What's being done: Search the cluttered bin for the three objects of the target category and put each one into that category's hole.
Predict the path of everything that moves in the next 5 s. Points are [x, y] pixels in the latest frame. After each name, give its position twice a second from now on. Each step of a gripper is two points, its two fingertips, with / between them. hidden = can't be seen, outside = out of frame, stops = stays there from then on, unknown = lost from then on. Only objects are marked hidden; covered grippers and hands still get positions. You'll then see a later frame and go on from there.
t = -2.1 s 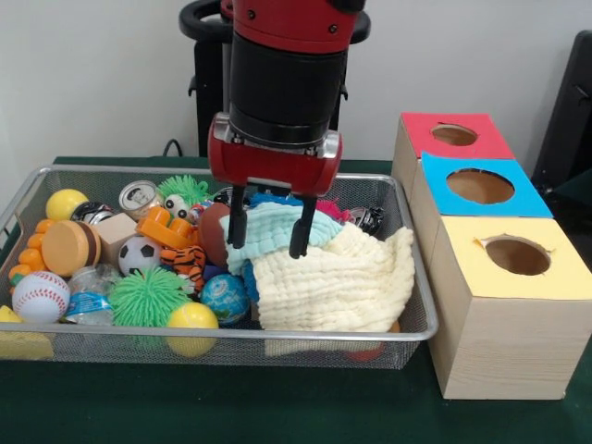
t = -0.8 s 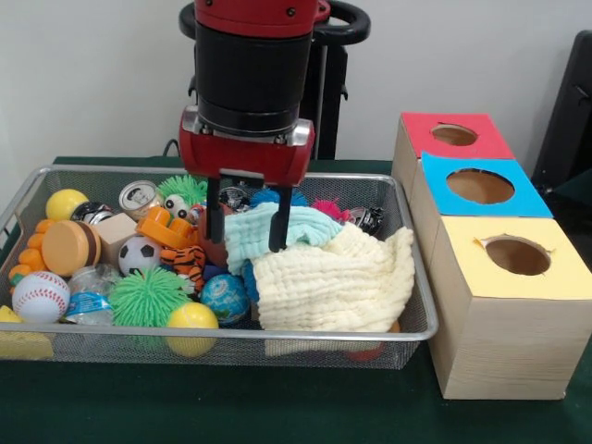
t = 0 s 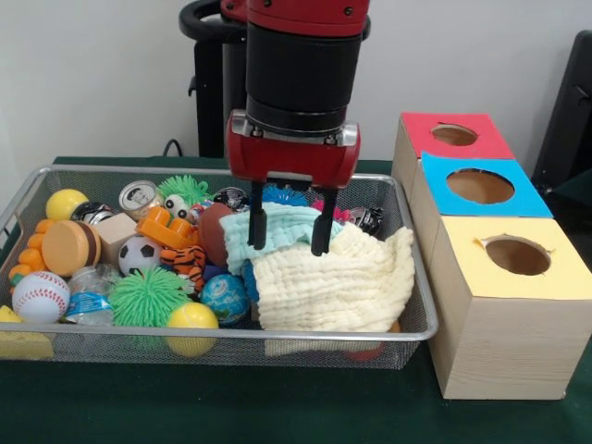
gripper: [305, 251]/[259, 247] [311, 204]/[267, 200] [328, 150]/[288, 146] [341, 167]/[300, 164] [351, 196]/[310, 194] [342, 243]/[305, 243] [342, 257]/[307, 257] [344, 267]/[308, 267] [346, 280]/[310, 281] [328, 281]/[328, 281] [328, 281]/[328, 281]

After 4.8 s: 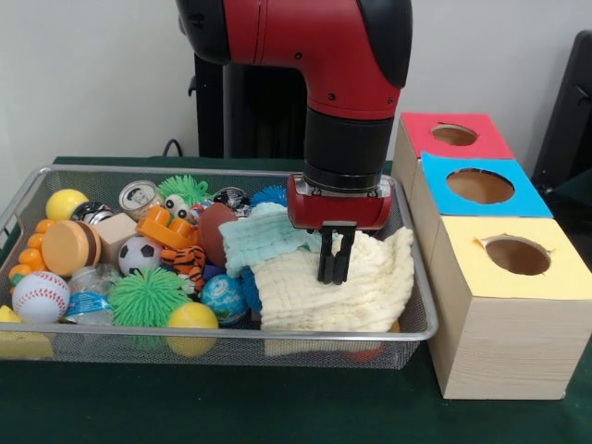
cream cloth: [332, 288] [331, 288] [329, 289] [330, 289] [331, 290] [332, 291] [335, 292] [334, 292] [320, 285] [272, 254] [254, 234]
mint green cloth: [275, 238] [274, 238] [271, 238] [271, 238] [272, 240] [273, 241] [276, 241] [275, 241] [263, 240] [288, 243] [296, 242]
gripper: [328, 281]/[328, 281] [328, 281]/[328, 281] [346, 281]/[310, 281] [346, 281]/[310, 282] [347, 290]/[312, 291] [349, 297]/[313, 298] [329, 298]/[329, 298] [327, 300]/[327, 300] [311, 280]/[311, 280] [239, 218]/[239, 218] [229, 185]/[229, 185]

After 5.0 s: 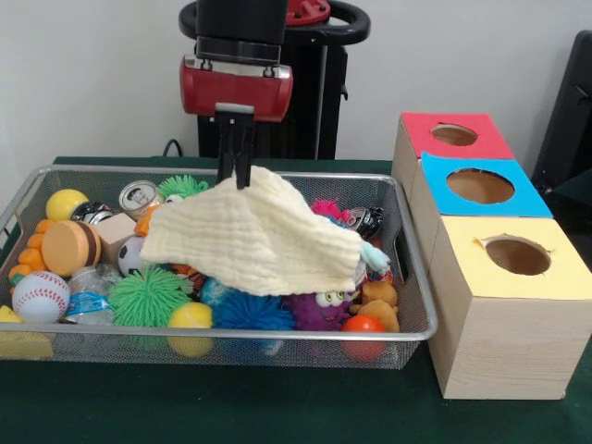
cream cloth: [254, 234] [265, 227] [237, 209] [215, 200] [202, 197] [201, 197] [215, 222] [227, 242] stops
gripper: [229, 186]/[229, 186] [235, 180]/[235, 180] [207, 161]/[207, 161] [176, 144]/[176, 144] [165, 141]/[165, 141] [165, 141]/[165, 141] [171, 147]/[171, 147] [207, 170]/[170, 165] [208, 171]/[171, 166] [249, 172]/[210, 169] [323, 161]/[282, 161]

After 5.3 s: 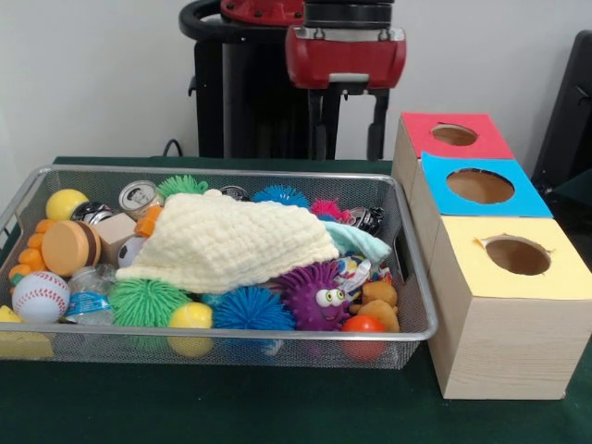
gripper: [359, 159]/[317, 160] [409, 174]/[369, 176] [407, 231]/[368, 231] [370, 240]/[333, 237] [337, 241]/[298, 238] [324, 271]/[287, 269] [330, 278]/[293, 277] [344, 275]/[309, 274] [342, 278]/[306, 277] [339, 287]/[303, 287] [347, 278]/[312, 280]

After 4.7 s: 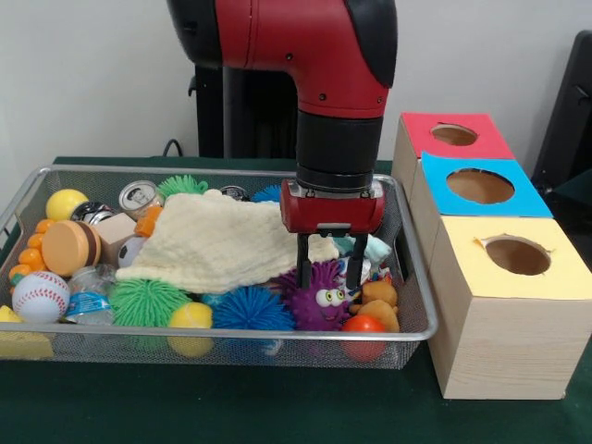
colorful candy wrapper: [352, 274] [352, 274] [352, 274] [352, 275] [351, 274] [349, 274] [345, 277] [348, 275] [348, 276] [342, 276] [339, 277]
gripper: [342, 286]/[305, 288] [354, 269]/[320, 272] [378, 258]/[345, 262] [389, 258]/[359, 262] [377, 260]/[348, 263] [358, 258]/[329, 259] [349, 262]/[320, 261] [359, 277]/[329, 277] [358, 283]/[329, 283] [349, 286]/[318, 286] [344, 289]/[313, 289]

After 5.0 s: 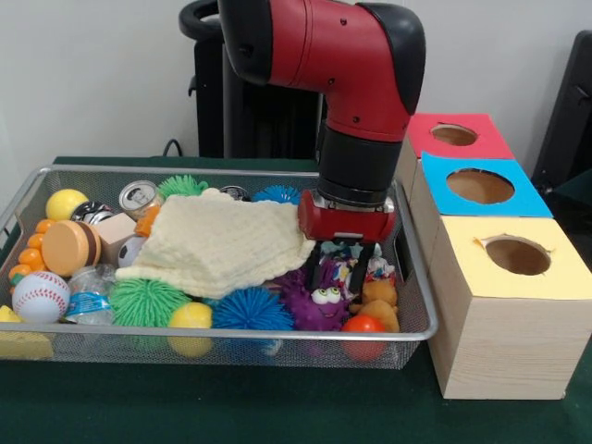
colorful candy wrapper: [339, 277] [340, 276] [343, 273] [350, 274] [352, 275] [353, 275] [354, 276] [352, 272] [348, 271] [347, 275] [352, 281]
gripper: [344, 289]/[313, 289] [354, 292]/[321, 294] [353, 283]/[320, 285] [362, 272]/[329, 275] [372, 269]/[339, 272] [374, 268]/[342, 272] [380, 268]/[349, 272] [374, 263]/[346, 266] [358, 261]/[330, 262] [348, 270]/[319, 271] [351, 296]/[322, 298]

